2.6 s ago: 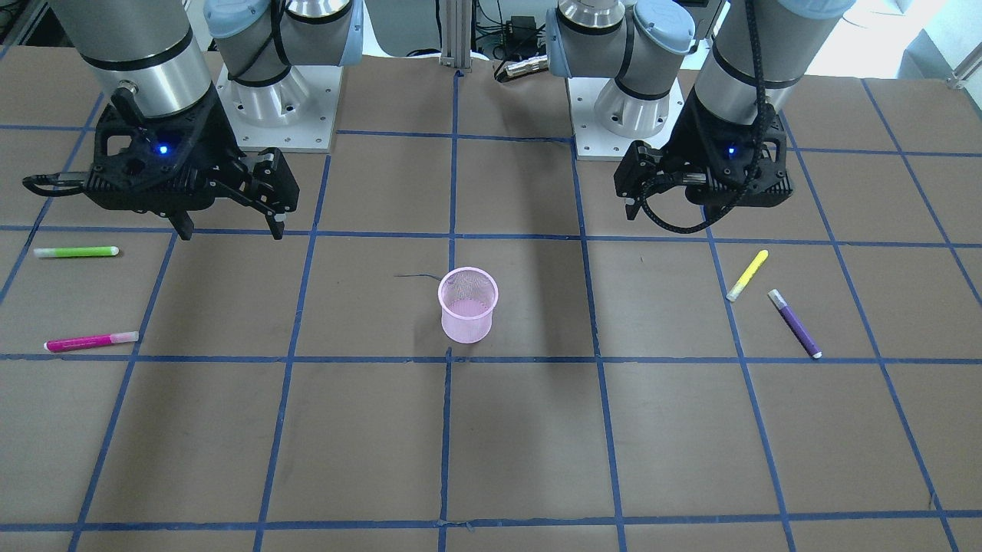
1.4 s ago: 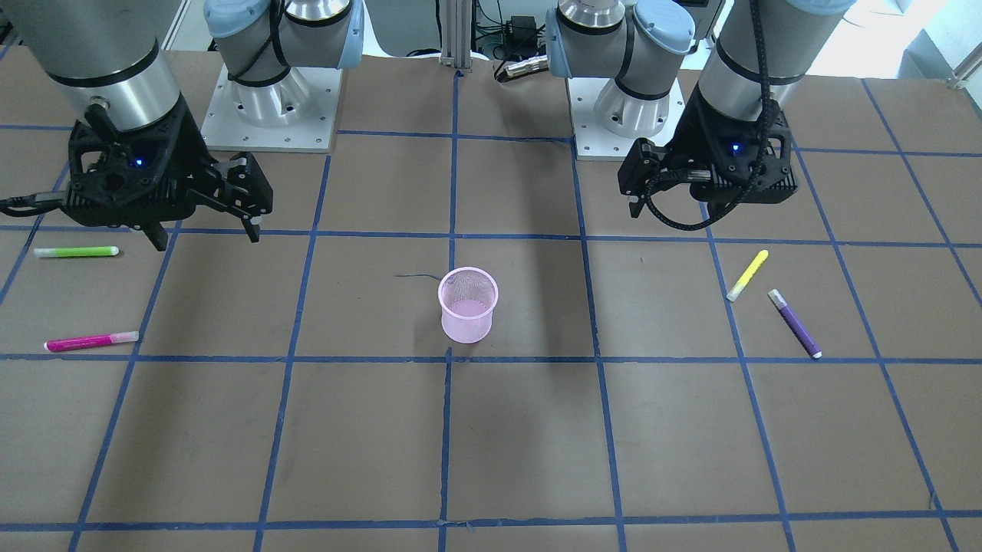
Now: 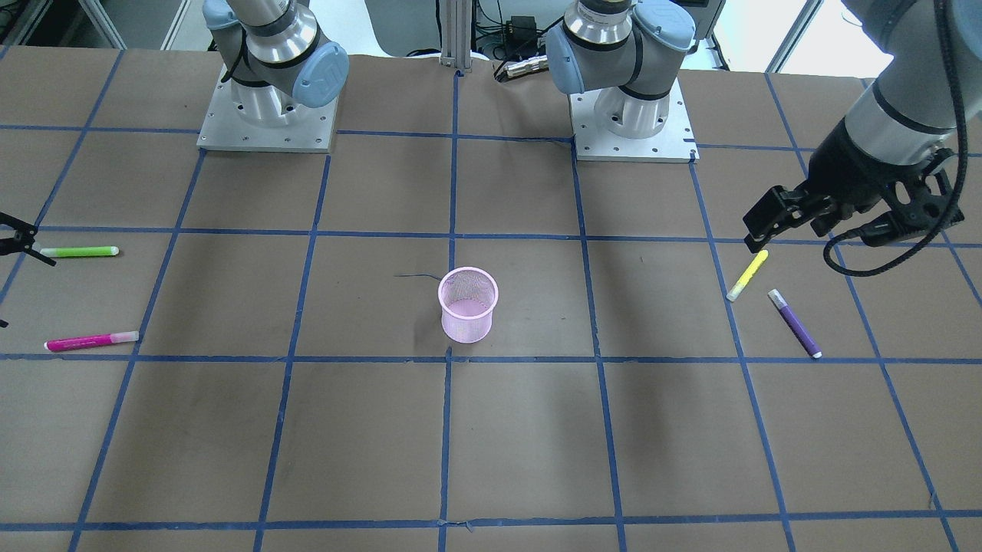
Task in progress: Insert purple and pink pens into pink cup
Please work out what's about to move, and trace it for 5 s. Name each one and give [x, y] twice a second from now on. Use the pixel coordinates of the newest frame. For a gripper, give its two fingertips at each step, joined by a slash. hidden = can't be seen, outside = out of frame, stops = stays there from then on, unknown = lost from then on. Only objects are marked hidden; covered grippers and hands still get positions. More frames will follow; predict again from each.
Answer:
pink pen: [91, 340] [91, 340] [91, 340] [91, 340] [91, 340] [89, 338] [85, 334] [134, 322] [214, 306] [308, 294] [380, 289]
purple pen: [795, 324] [795, 324] [795, 324] [795, 324] [795, 324] [795, 324] [795, 324] [795, 324] [798, 324] [810, 324] [821, 323]
robot's left gripper: [811, 234]/[751, 249] [859, 251]/[809, 273] [871, 284]/[832, 311] [843, 310]/[808, 335] [841, 319]/[808, 345] [834, 327]/[801, 352] [831, 333]/[798, 358] [823, 339]/[796, 357] [816, 344]/[800, 355] [815, 346]/[809, 350] [859, 346]/[852, 351]
robot's right gripper: [49, 266]/[4, 321] [57, 305]/[35, 359] [73, 320]/[58, 368] [78, 324]/[66, 366] [82, 332]/[74, 360] [81, 340]/[78, 352] [69, 336]/[66, 346] [97, 316]/[93, 328] [199, 294]/[195, 306] [299, 280]/[297, 291] [385, 273]/[382, 283]

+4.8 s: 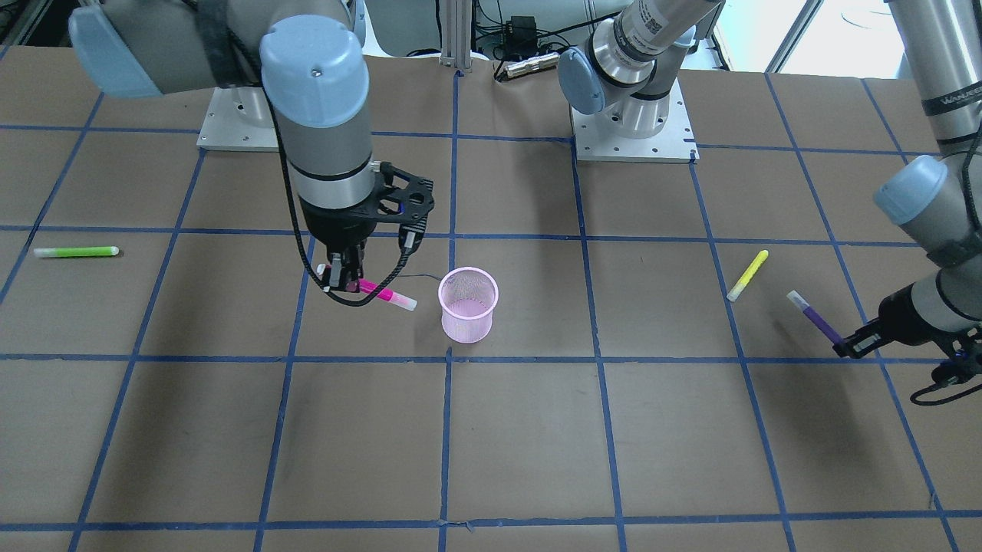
pink pen: [368, 287] [400, 292] [432, 297] [464, 302] stops
purple pen: [818, 324] [826, 322] [834, 319] [842, 317] [822, 326] [742, 324] [657, 320] [584, 310] [511, 300] [489, 301] [487, 305]
robot's left gripper: [841, 348]/[834, 352] [873, 344]/[865, 349] [869, 343]/[861, 348] [867, 343]/[859, 348] [850, 354]/[840, 358] [787, 358]/[775, 361] [669, 351]/[657, 355] [565, 334]/[553, 338] [508, 323]/[497, 326] [497, 318]/[486, 321] [496, 322]/[486, 325]
robot's right gripper: [354, 277]/[351, 288] [420, 270]/[418, 280] [440, 272]/[439, 281] [446, 273]/[445, 294] [405, 249]/[389, 302] [276, 222]/[218, 270] [253, 214]/[168, 242] [270, 213]/[183, 221] [272, 215]/[190, 212] stops

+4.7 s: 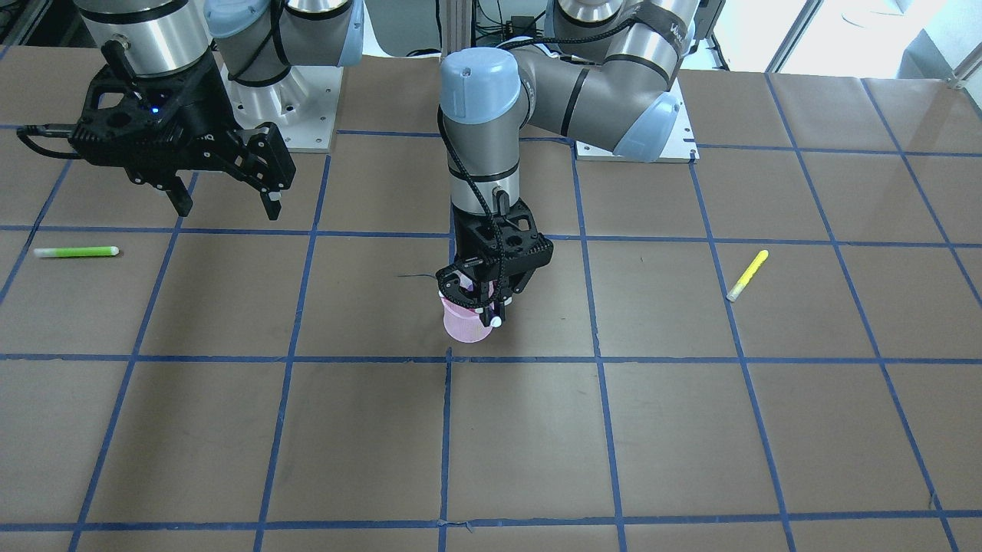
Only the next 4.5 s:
robot's left gripper: [497, 319]/[486, 322] [497, 323]/[486, 326] [496, 327]/[486, 330] [506, 323]/[477, 333] [519, 312]/[461, 331] [552, 321]/[490, 335] [632, 291]/[562, 296] [691, 237]/[617, 234] [730, 214]/[658, 213] [724, 205]/[654, 204]

